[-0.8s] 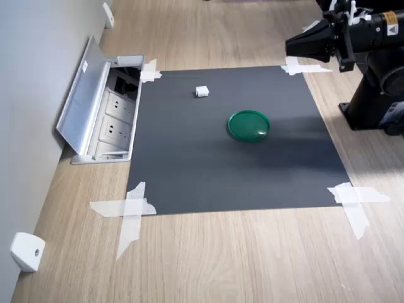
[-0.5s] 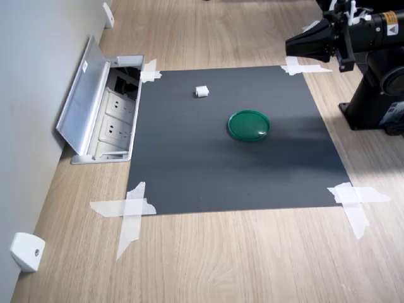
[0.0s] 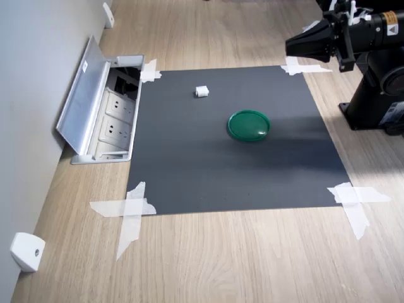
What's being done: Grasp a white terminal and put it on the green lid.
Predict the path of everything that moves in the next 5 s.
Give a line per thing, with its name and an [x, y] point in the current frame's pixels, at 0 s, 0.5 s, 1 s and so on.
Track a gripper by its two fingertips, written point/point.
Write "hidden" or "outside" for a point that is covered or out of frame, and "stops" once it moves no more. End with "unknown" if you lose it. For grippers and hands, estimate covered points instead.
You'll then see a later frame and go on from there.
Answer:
black robot gripper: [287, 49]/[286, 47] [286, 46]/[286, 43] [286, 42]/[286, 40] [284, 42]/[283, 39] [277, 61]/[276, 59] [255, 80]/[253, 79] [230, 78]/[223, 70] [218, 82]/[208, 67] [210, 93]/[201, 78] [205, 99]/[197, 84] [204, 100]/[196, 86]

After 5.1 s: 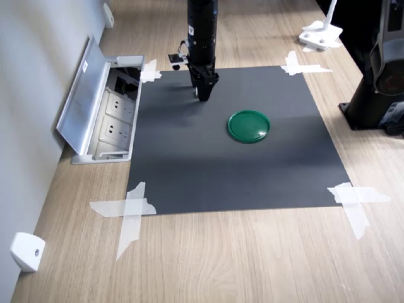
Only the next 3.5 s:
white terminal block: [202, 92] [204, 86] [234, 88] [243, 103] [252, 118] [254, 121] stops
black robot gripper: [203, 100]/[196, 86] [206, 92]/[202, 86] [238, 94]/[232, 88] [246, 107]/[235, 97] [253, 120]/[239, 106] [266, 95]/[255, 84] [280, 61]/[274, 54] [294, 27]/[294, 24]

